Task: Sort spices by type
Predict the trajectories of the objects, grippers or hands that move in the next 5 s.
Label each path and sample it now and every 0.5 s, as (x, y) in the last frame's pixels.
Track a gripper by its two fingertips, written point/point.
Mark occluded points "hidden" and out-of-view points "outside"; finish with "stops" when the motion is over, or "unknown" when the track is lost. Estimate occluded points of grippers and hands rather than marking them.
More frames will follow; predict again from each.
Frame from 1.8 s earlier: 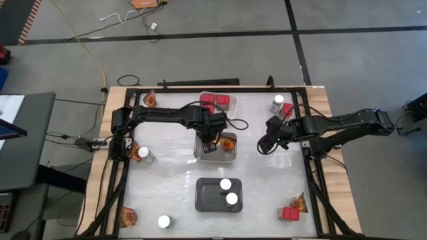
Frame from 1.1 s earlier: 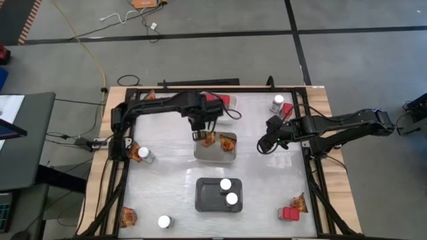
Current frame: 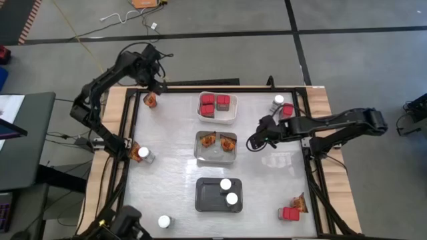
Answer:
orange spice packet: (150, 99) (150, 101) (150, 103) (151, 103) (151, 103) (152, 103) (157, 104) (172, 112) (194, 125) (213, 146) (213, 148)
robot's left gripper: (149, 86)/(153, 88) (150, 96)/(154, 99) (149, 98)/(152, 100) (150, 92)/(153, 95) (150, 97)/(152, 99) (151, 99)/(151, 99) (154, 101)/(154, 101) (167, 111)/(167, 111) (190, 124)/(190, 124) (209, 143)/(209, 143) (210, 146)/(210, 146)
robot's right gripper: (253, 139)/(262, 135) (253, 135)/(263, 132) (254, 133)/(264, 130) (254, 133)/(264, 130) (253, 133)/(264, 130) (254, 134)/(264, 130) (250, 139)/(258, 133) (253, 142)/(258, 133) (261, 139)/(266, 131) stops

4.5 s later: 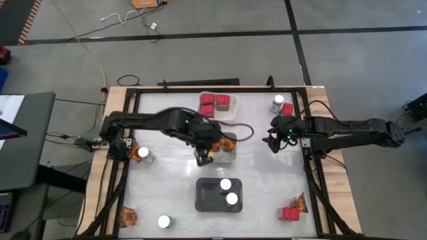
robot's left gripper: (209, 143)/(209, 143) (210, 146)/(210, 146) (210, 145)/(210, 145) (211, 144)/(211, 144) (209, 145)/(209, 145) (208, 146)/(209, 148) (209, 141)/(210, 145) (209, 135)/(210, 140) (207, 133)/(208, 137) (196, 135)/(197, 140) (172, 136)/(175, 140)

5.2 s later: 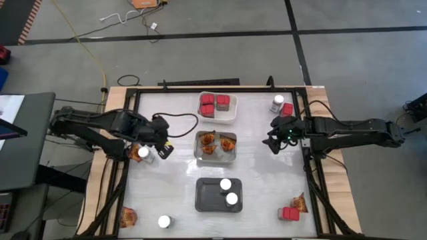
robot's left gripper: (166, 138)/(169, 141) (163, 140)/(166, 143) (163, 140)/(166, 143) (162, 138)/(168, 145) (162, 139)/(168, 145) (159, 140)/(167, 146) (139, 137)/(147, 141) (130, 141)/(139, 145) (128, 142)/(137, 146) (152, 141)/(157, 149) (150, 147)/(149, 157)

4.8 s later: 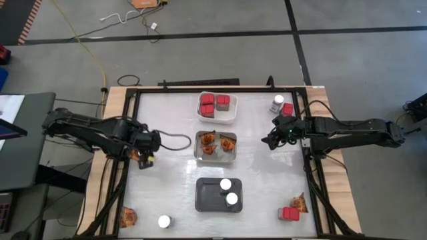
white-capped spice jar: (146, 155) (146, 155) (146, 155) (146, 155) (146, 155) (146, 155) (146, 155) (146, 155) (164, 151) hidden hidden
robot's left gripper: (152, 145)/(154, 155) (146, 148)/(145, 157) (147, 147)/(147, 156) (149, 144)/(149, 158) (149, 143)/(147, 158) (146, 146)/(141, 159) (149, 148)/(145, 159) (147, 151)/(144, 159) (159, 145)/(160, 154) (186, 148)/(188, 157) (204, 169)/(206, 180)

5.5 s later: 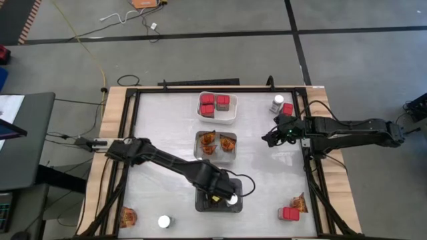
robot's left gripper: (206, 181)/(208, 191) (211, 182)/(213, 192) (215, 180)/(216, 191) (217, 179)/(218, 190) (217, 178)/(219, 190) (216, 175)/(219, 187) (208, 168)/(213, 181) (203, 166)/(207, 180) (201, 173)/(204, 187) (188, 175)/(190, 189) (174, 172)/(177, 185)
robot's right gripper: (261, 138)/(269, 135) (261, 138)/(269, 135) (261, 138)/(269, 135) (261, 138)/(269, 135) (261, 138)/(269, 135) (261, 138)/(269, 135) (262, 139)/(269, 135) (262, 141)/(270, 137) (261, 146)/(268, 143) (258, 153)/(265, 150) (256, 155)/(263, 154)

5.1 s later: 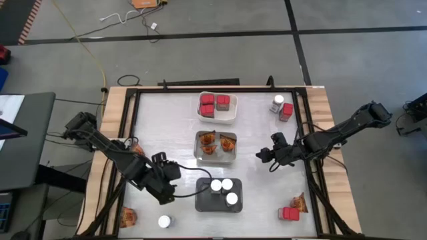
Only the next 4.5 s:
robot's left gripper: (174, 172)/(176, 185) (179, 176)/(182, 189) (184, 189)/(186, 202) (176, 211)/(176, 226) (169, 216)/(167, 230) (168, 214)/(164, 228) (168, 215)/(164, 227) (166, 206)/(164, 216) (189, 177)/(190, 186) (212, 178)/(213, 189)

